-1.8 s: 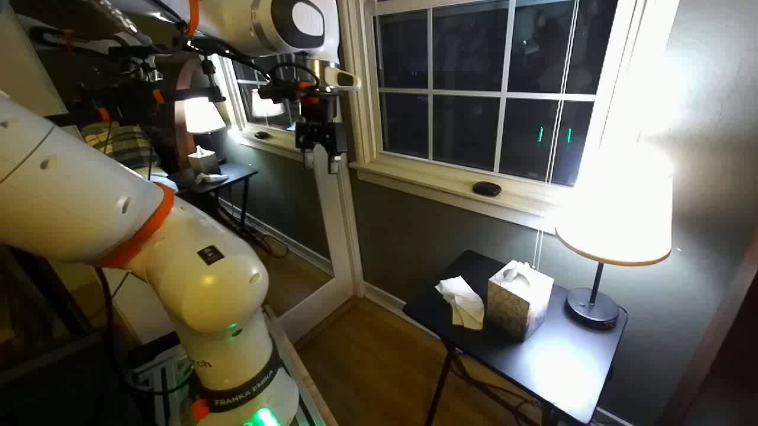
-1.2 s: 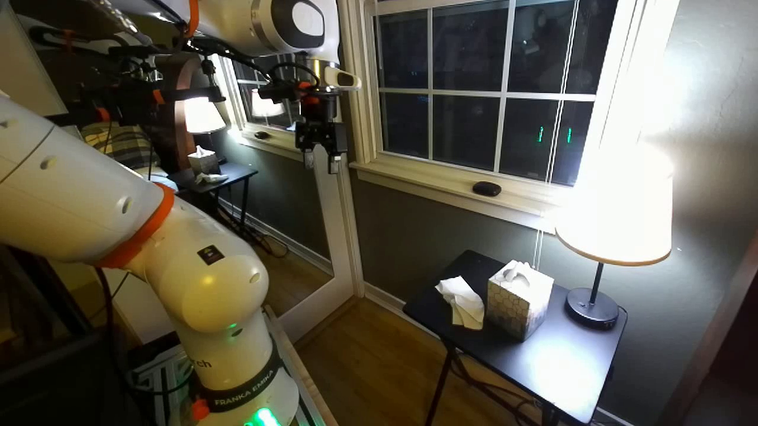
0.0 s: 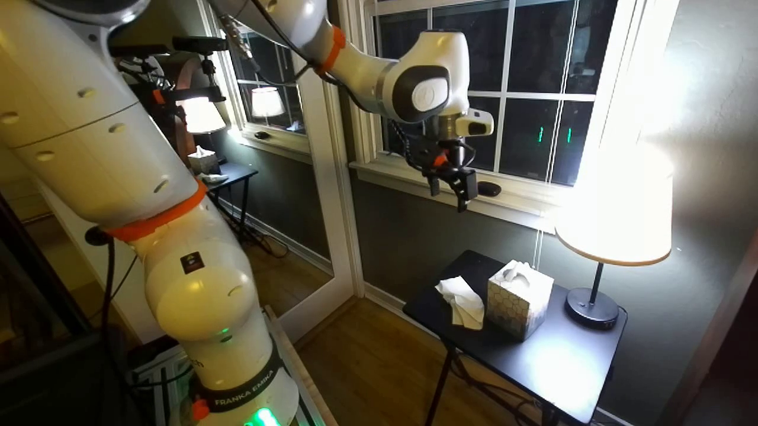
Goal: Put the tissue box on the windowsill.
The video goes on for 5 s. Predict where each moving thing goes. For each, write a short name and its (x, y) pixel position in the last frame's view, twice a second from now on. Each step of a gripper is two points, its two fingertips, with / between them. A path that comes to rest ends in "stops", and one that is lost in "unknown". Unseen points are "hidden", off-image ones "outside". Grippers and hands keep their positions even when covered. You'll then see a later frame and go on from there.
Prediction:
gripper: (463, 211)/(437, 197) (501, 244)/(474, 227) (528, 270)/(498, 250) (528, 270)/(499, 250) (541, 287)/(509, 266) (553, 293)/(523, 275) (555, 298)/(530, 283) (549, 298)/(530, 287) (547, 298)/(532, 289) (543, 297)/(532, 291) (540, 295)/(535, 292)

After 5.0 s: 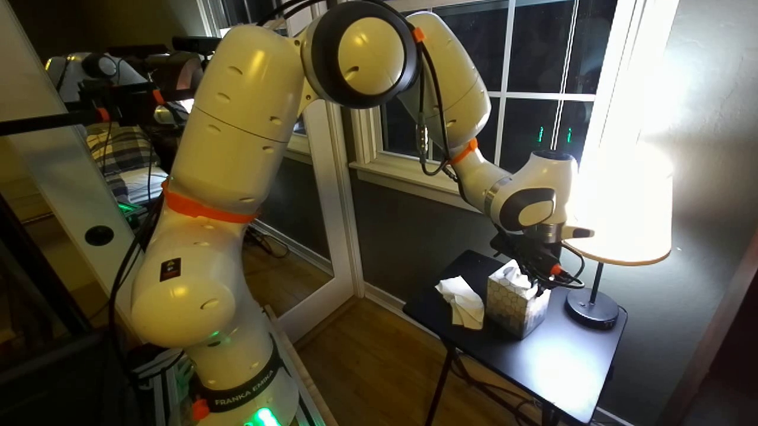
patterned tissue box: (518, 299) (517, 286) (483, 250) (450, 216) (436, 201) (431, 188) (432, 172) (432, 166) (439, 170) (445, 171) (449, 171)
gripper: (540, 295)/(535, 292) (536, 278)/(535, 278) (509, 247)/(509, 247) (462, 200)/(462, 200) (449, 186)/(448, 186) (446, 178)/(445, 178) (446, 157)/(446, 157) (446, 153)/(445, 153) (454, 158)/(453, 158) (460, 158)/(459, 158) (464, 160)/(463, 159)

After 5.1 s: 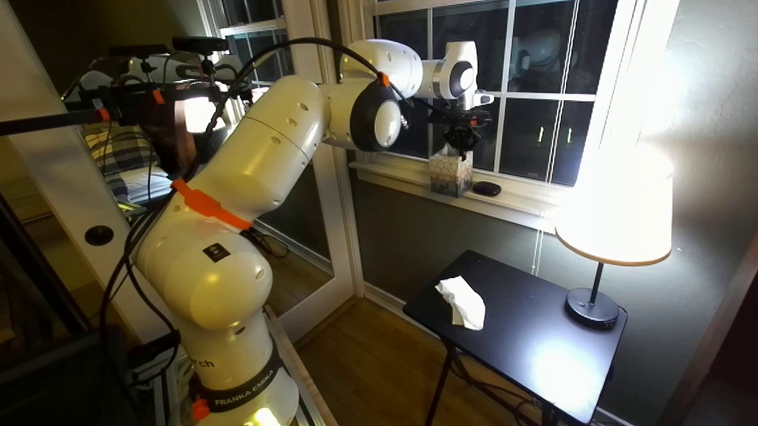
patterned tissue box: (450, 172) (451, 172) (452, 172) (450, 174) (449, 175) (449, 176) (449, 176) (450, 177) (439, 176) (434, 180) (445, 197)
gripper: (465, 160)/(465, 160) (467, 160)/(466, 160) (468, 159)/(467, 158) (474, 160)/(462, 158) (479, 160)/(455, 157) (476, 158)/(453, 155) (477, 159)/(454, 156) (472, 165)/(459, 164) (460, 165)/(458, 165) (448, 166)/(447, 166) (468, 189)/(466, 189)

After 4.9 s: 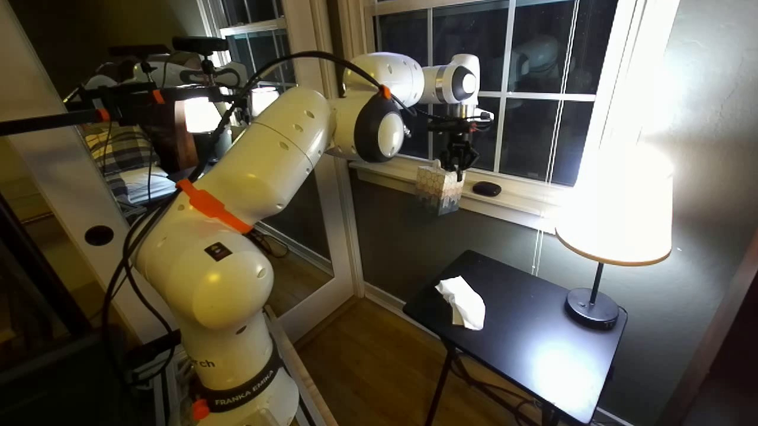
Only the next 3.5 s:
patterned tissue box: (439, 189) (461, 216) (469, 231) (476, 248) (477, 252) (480, 256) stops
gripper: (461, 181)/(459, 181) (483, 208)/(481, 208) (492, 220)/(490, 220) (499, 237)/(497, 237) (498, 242)/(496, 242) (502, 241)/(483, 238) (491, 218)/(461, 211) (487, 200)/(461, 193)

